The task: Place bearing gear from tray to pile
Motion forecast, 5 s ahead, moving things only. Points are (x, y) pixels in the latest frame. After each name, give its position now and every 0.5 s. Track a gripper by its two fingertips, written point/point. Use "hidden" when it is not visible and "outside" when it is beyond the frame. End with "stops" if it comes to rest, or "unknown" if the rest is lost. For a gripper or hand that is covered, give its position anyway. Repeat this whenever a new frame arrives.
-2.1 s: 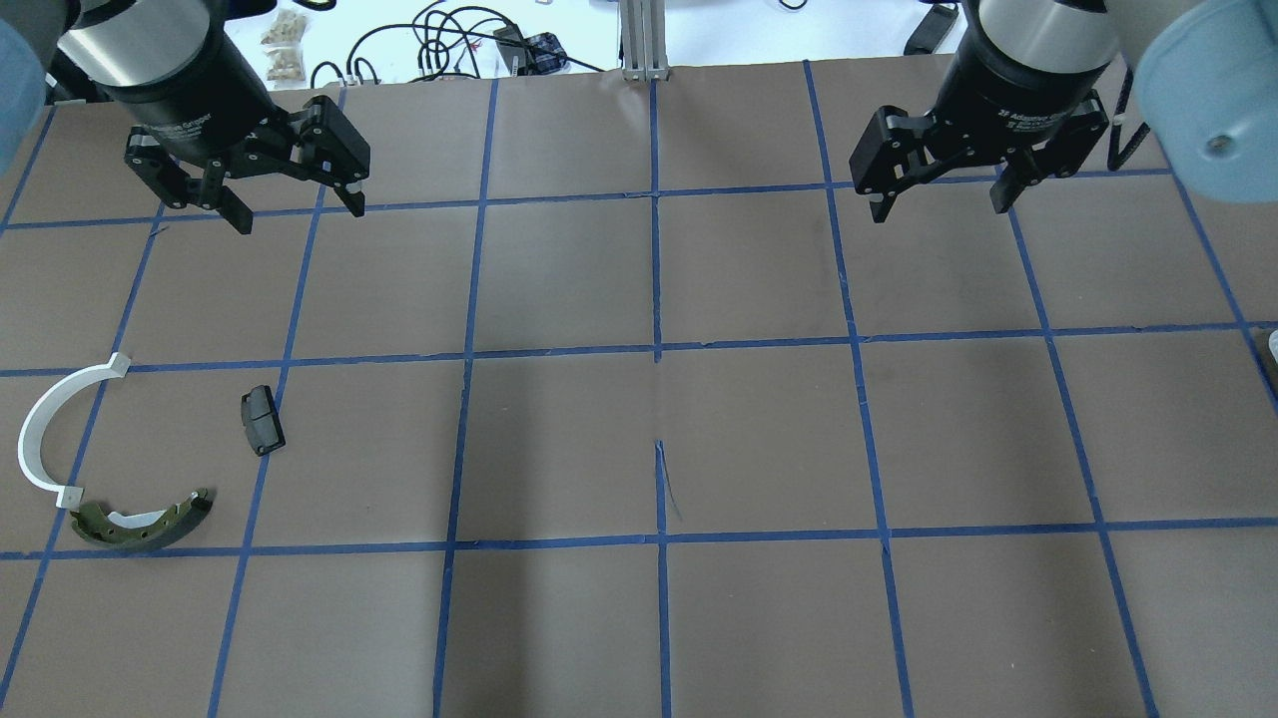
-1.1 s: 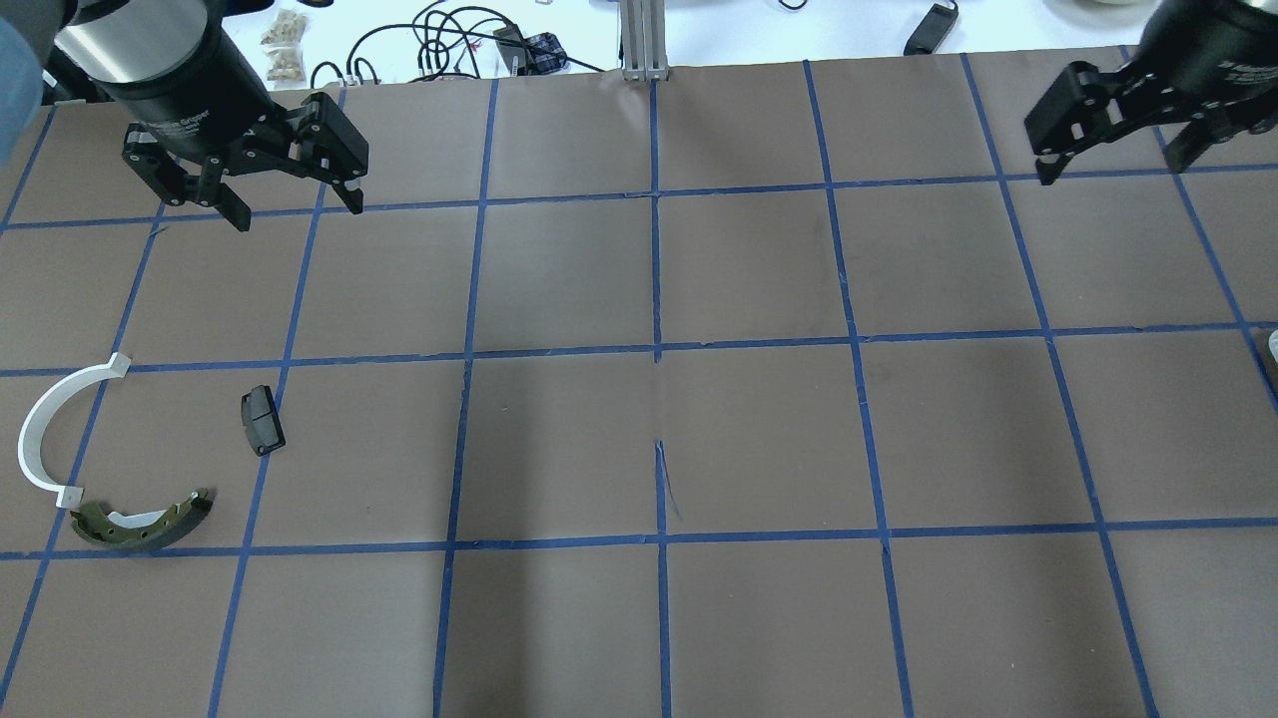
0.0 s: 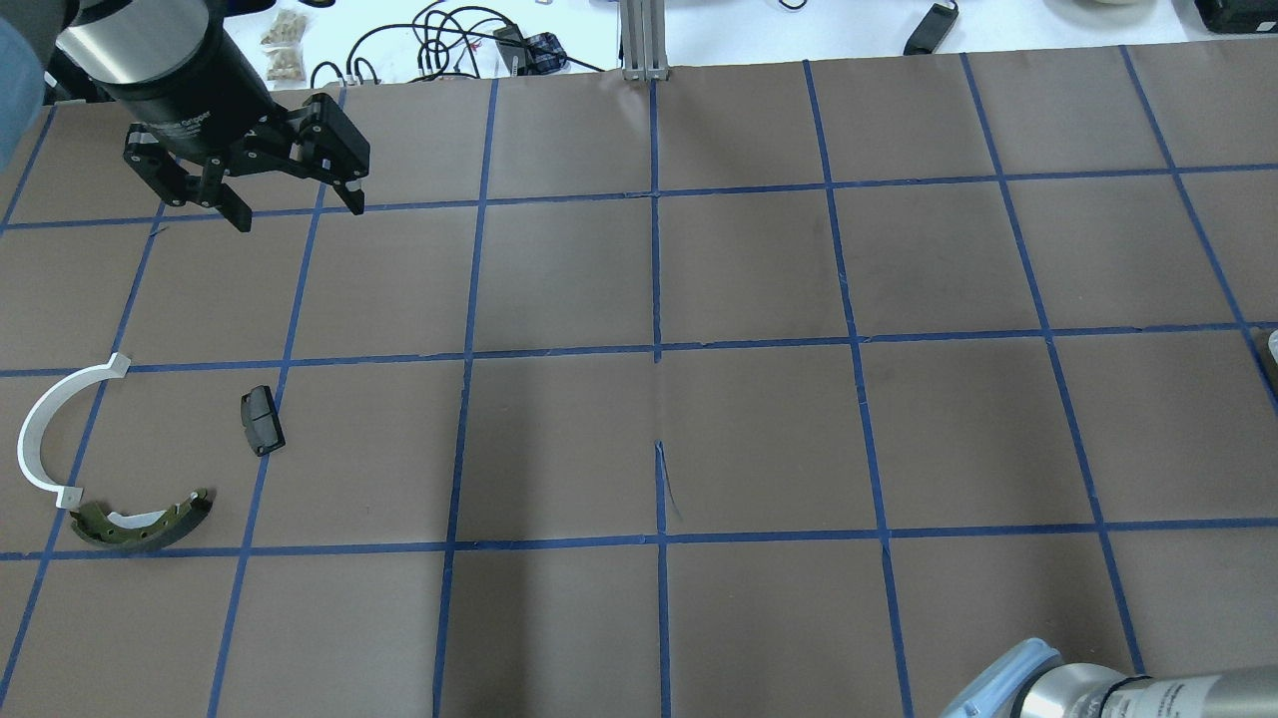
small black bearing gear: hidden hidden hidden hidden hidden hidden (1190, 304) (934, 309) (779, 324) (719, 349) (661, 373)
robot's right gripper: outside outside outside outside outside outside (1168, 295)/(1191, 297) (906, 301)/(927, 306) (702, 324)/(719, 331) (650, 338)/(680, 351) (778, 281)/(848, 304)

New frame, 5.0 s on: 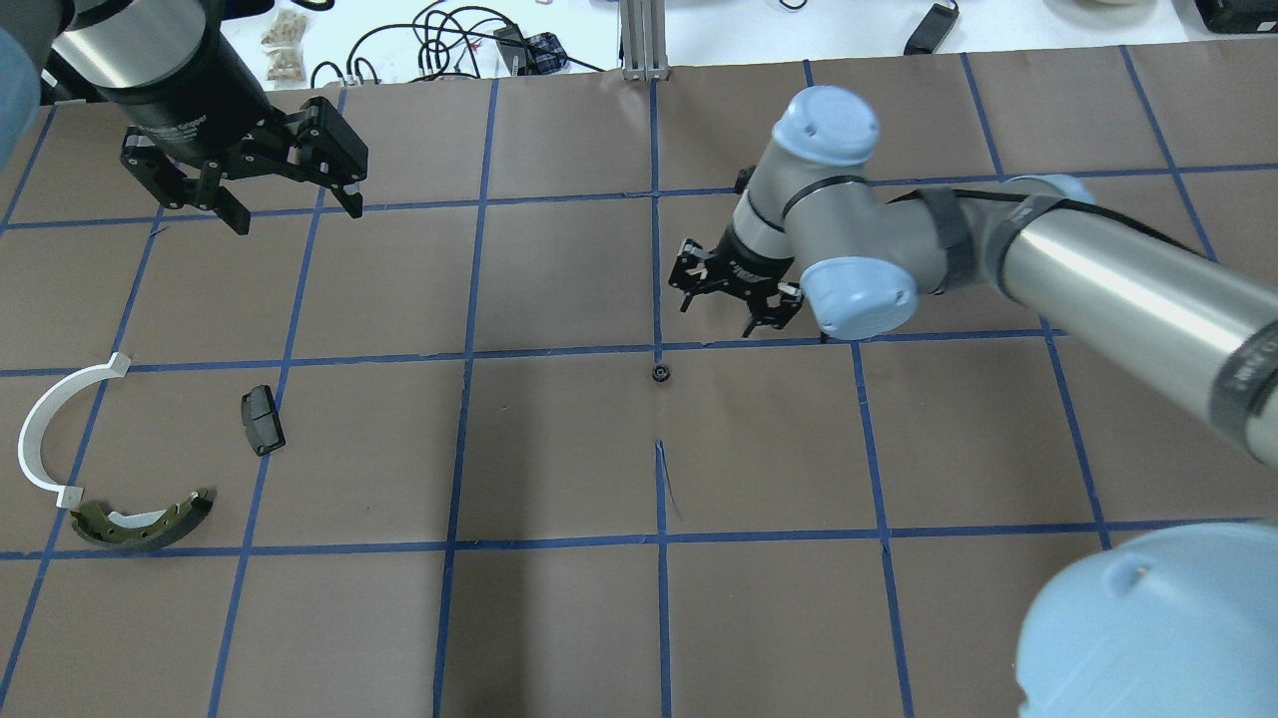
small black bearing gear: hidden hidden hidden hidden hidden hidden hidden hidden hidden (1051, 300) (867, 312)
robot's left gripper: (256, 229)/(358, 213) (394, 263)/(489, 248) (585, 330)/(664, 312) (631, 385)/(702, 365) (621, 383)/(688, 370) (624, 379)/(686, 372) (639, 387)/(662, 385) (619, 368)/(641, 365) (463, 353)/(486, 351) (241, 379)/(265, 378) (165, 421)/(188, 419)
robot's right gripper: (774, 282)/(843, 305) (1083, 280)/(1166, 278) outside outside outside outside outside outside (1257, 326)/outside (972, 294)/(995, 297) (736, 317)/(755, 323)

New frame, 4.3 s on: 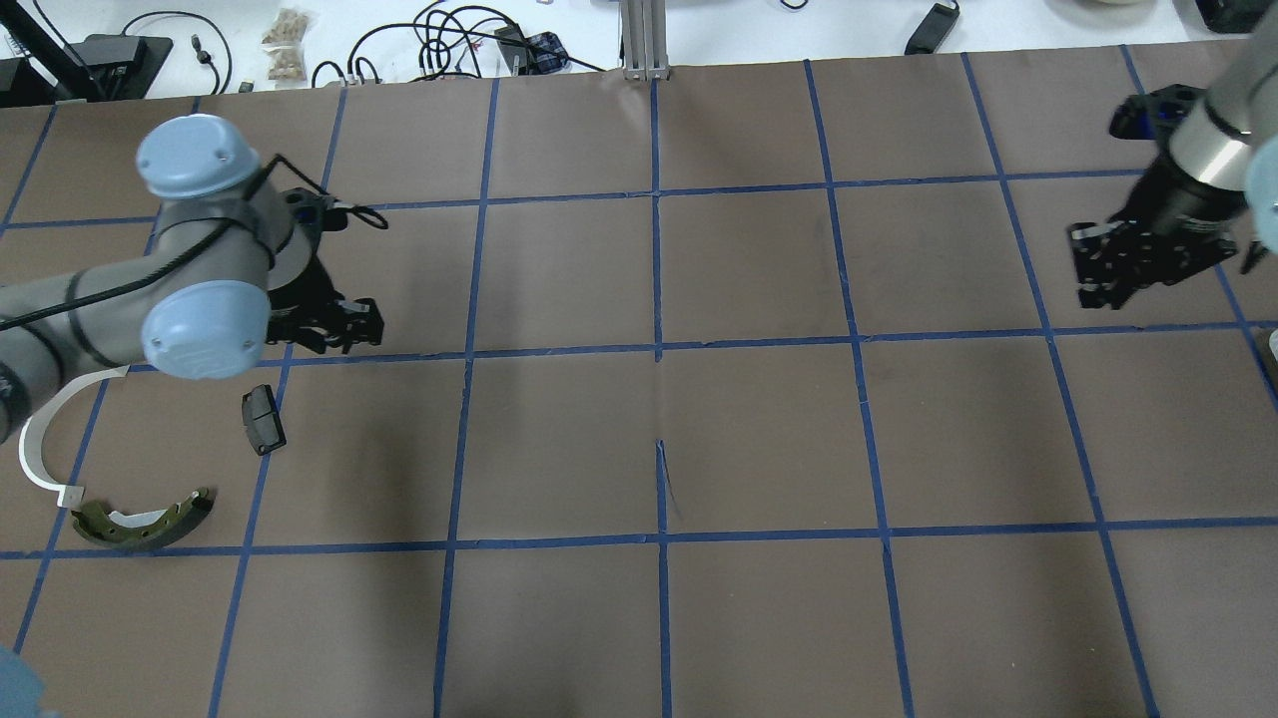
small black bearing gear: (1114, 301) (956, 298) (719, 342) (637, 362) (635, 363) (635, 363) (635, 363) (635, 363) (639, 360) (593, 335) (522, 299)
robot's left gripper: (328, 356)/(352, 356) (170, 412)/(194, 411) (158, 412)/(191, 410) (145, 333)/(219, 332) (266, 284)/(343, 282) (447, 298)/(522, 291) (571, 344)/(642, 332) (601, 369)/(667, 356) (620, 363)/(662, 355) (636, 356)/(653, 352) (540, 301)/(558, 298)
robot's right gripper: (1089, 301)/(1113, 301) (819, 299)/(840, 306) (671, 345)/(689, 351) (651, 327)/(700, 343) (767, 204)/(858, 223) (866, 193)/(980, 201) (873, 184)/(988, 184) (870, 171)/(985, 172) stops

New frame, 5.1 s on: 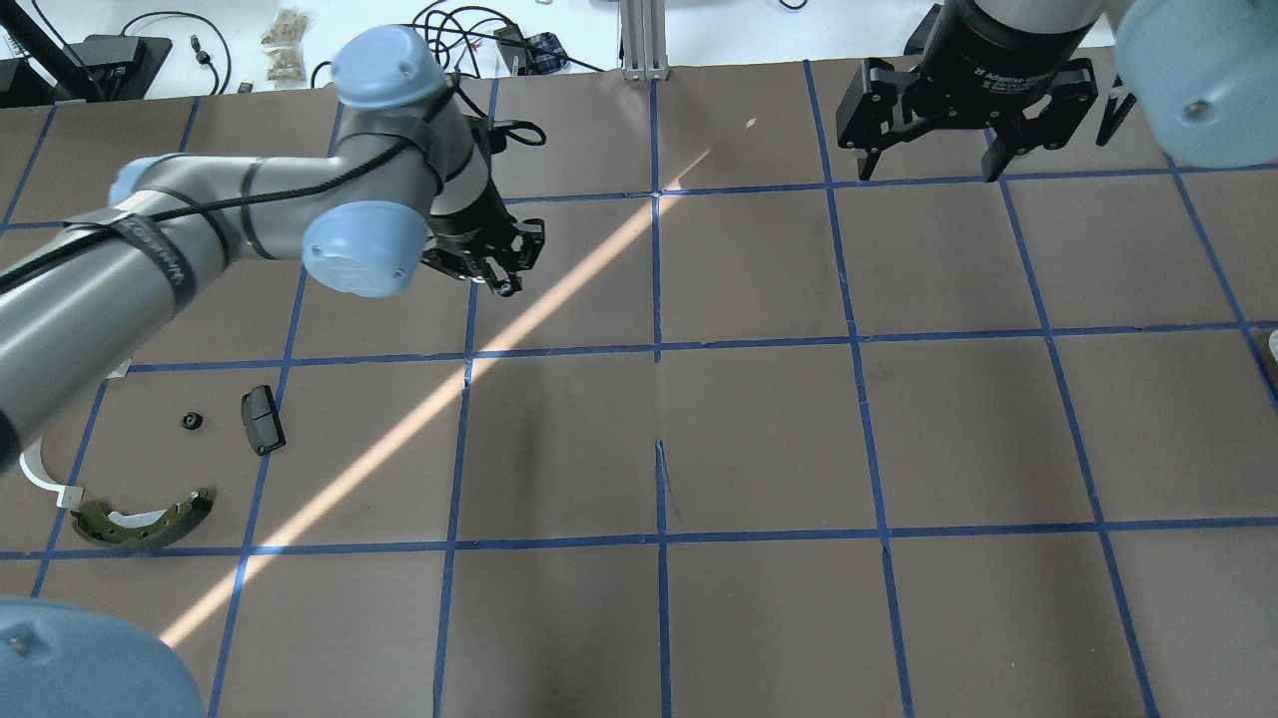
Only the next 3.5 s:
small black bearing gear: (503, 289) (294, 328) (156, 367) (162, 404) (166, 415) stops
robot's left gripper: (496, 290)/(514, 287) (248, 297)/(266, 297) (143, 373)/(160, 372) (156, 404)/(173, 404) (129, 388)/(178, 387) (171, 289)/(249, 287) (244, 248)/(340, 240) (284, 254)/(389, 249)

